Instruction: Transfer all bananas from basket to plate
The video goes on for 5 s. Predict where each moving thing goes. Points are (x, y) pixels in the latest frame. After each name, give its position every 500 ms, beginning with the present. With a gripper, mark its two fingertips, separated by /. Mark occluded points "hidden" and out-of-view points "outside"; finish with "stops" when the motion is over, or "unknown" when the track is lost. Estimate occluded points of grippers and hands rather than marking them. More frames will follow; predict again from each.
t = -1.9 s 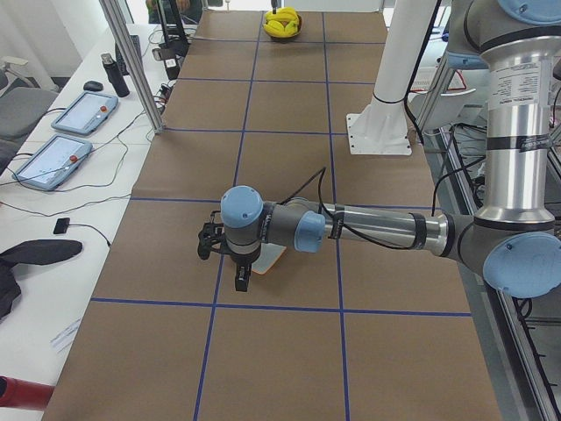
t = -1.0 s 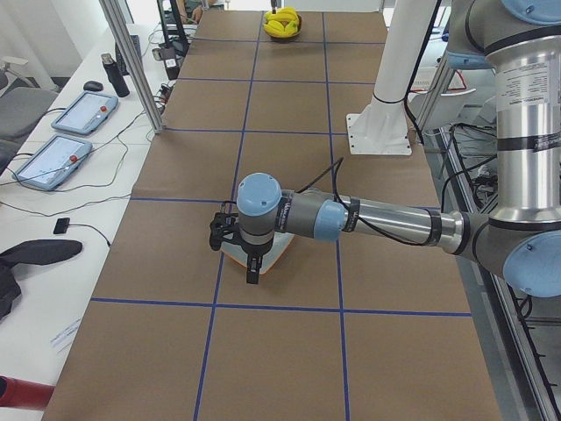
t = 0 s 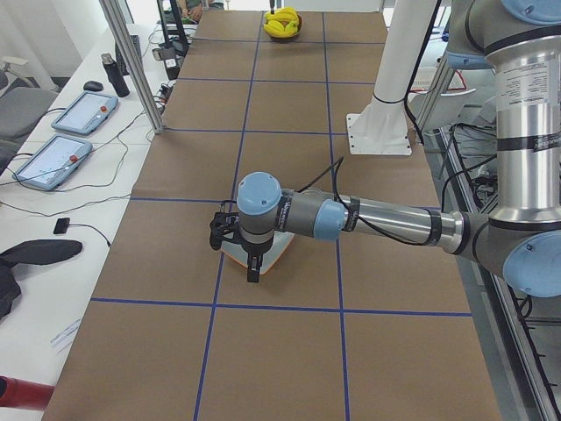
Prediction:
robot's right gripper: (273, 16)/(274, 9) (270, 20)/(269, 12) (266, 27)/(265, 19) (268, 30)/(267, 23) (269, 30)/(269, 23) (268, 29)/(268, 24) stops

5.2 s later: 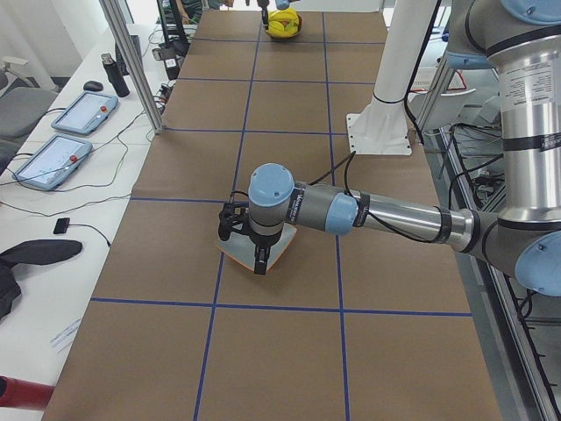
yellow banana: (277, 25) (277, 25) (277, 24) (278, 24) (279, 23) (280, 22) (280, 21) (278, 21) (273, 27) (267, 32) (270, 41)
robot's left gripper: (260, 269)/(264, 238) (260, 268)/(264, 238) (260, 268)/(264, 238) (260, 267)/(264, 237) (259, 264)/(264, 234) (259, 264)/(264, 234) (259, 265)/(264, 235) (259, 264)/(263, 234) (253, 258)/(257, 229) (243, 224)/(245, 195) (240, 179)/(242, 153)
robot's right gripper: (268, 31)/(268, 28) (268, 32)/(269, 29) (268, 32)/(269, 28) (268, 32)/(269, 29) (267, 30)/(267, 28) (268, 27)/(268, 25) (268, 26)/(268, 24) (266, 24)/(266, 22) (259, 23)/(261, 22) (251, 25)/(253, 25) (251, 38)/(253, 38)

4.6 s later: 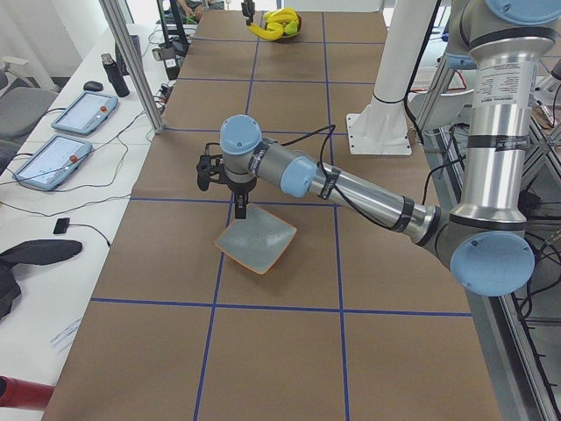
yellow banana: (266, 33) (272, 44) (278, 55) (282, 62) (283, 66) hidden hidden (286, 69) stops
robot's left gripper: (241, 212)/(243, 184) (242, 166)/(245, 141) (260, 121)/(261, 98) (280, 100)/(281, 78) (288, 91)/(286, 70) (284, 87)/(281, 65) (288, 88)/(284, 66) (289, 89)/(286, 68) (290, 89)/(287, 69) (291, 88)/(288, 71) (291, 85)/(289, 74)
robot's right gripper: (250, 28)/(252, 28) (253, 42)/(255, 41) (258, 52)/(260, 51) (262, 63)/(263, 62) (263, 68)/(265, 67) stops

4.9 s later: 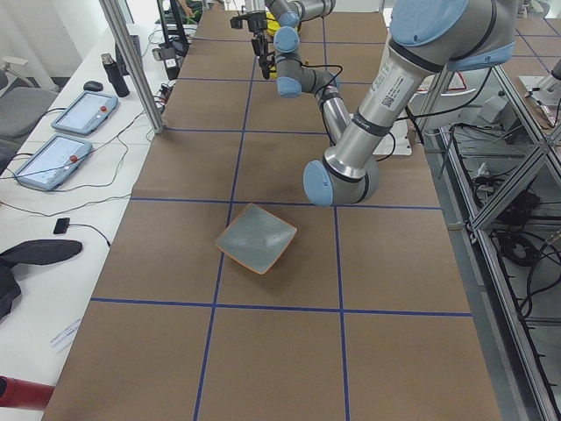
yellow banana: (287, 69) (283, 76) (279, 83) (272, 101) (263, 144) (258, 195) (251, 225) (247, 237) stops
robot's left gripper: (290, 85)/(289, 74) (291, 84)/(289, 74) (290, 87)/(289, 77) (281, 104)/(279, 94) (273, 155)/(272, 145) (263, 213)/(265, 202) (257, 240)/(258, 229) (254, 250)/(254, 239) (253, 254)/(253, 242) (253, 257)/(252, 233) (247, 248)/(247, 222)
robot's right gripper: (263, 68)/(266, 68) (262, 67)/(266, 66) (260, 56)/(266, 56) (254, 43)/(260, 42) (252, 38)/(258, 36) stops

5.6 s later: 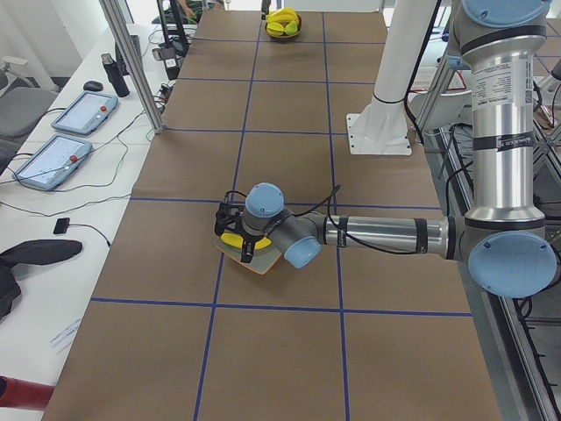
robot's left gripper: (244, 256)/(249, 229) (245, 255)/(250, 229) (247, 255)/(252, 228) (248, 254)/(253, 227) (250, 254)/(255, 227) (251, 253)/(256, 226) (251, 253)/(256, 226) stops
robot's right gripper: (265, 22)/(268, 17) (274, 19)/(276, 11) (278, 20)/(279, 10) (282, 21)/(282, 11) (284, 22)/(284, 13) (285, 24)/(285, 15) (285, 24)/(285, 16) (286, 24)/(286, 17) (287, 24)/(287, 18) (286, 24)/(286, 18) (286, 19)/(285, 14)

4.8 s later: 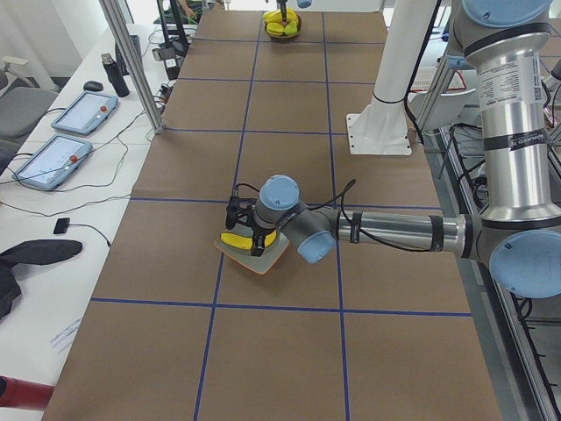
yellow banana: (280, 15) (278, 10) (275, 6) (268, 19) (261, 31) (266, 51) (270, 60) (274, 66) (278, 67) stops
robot's left gripper: (253, 249)/(257, 222) (254, 249)/(257, 222) (252, 246)/(256, 219) (244, 220)/(243, 193) (241, 168)/(239, 144) (251, 127)/(247, 105) (261, 102)/(256, 80) (263, 88)/(258, 66) (267, 79)/(262, 57) (268, 77)/(262, 55) (270, 76)/(265, 54)
robot's right gripper: (286, 22)/(285, 17) (286, 14)/(285, 9) (278, 9)/(277, 4) (265, 13)/(264, 9) (263, 33)/(263, 31) (270, 54)/(270, 52) (271, 64)/(271, 63) (277, 68)/(277, 68) (280, 68)/(280, 69) stops

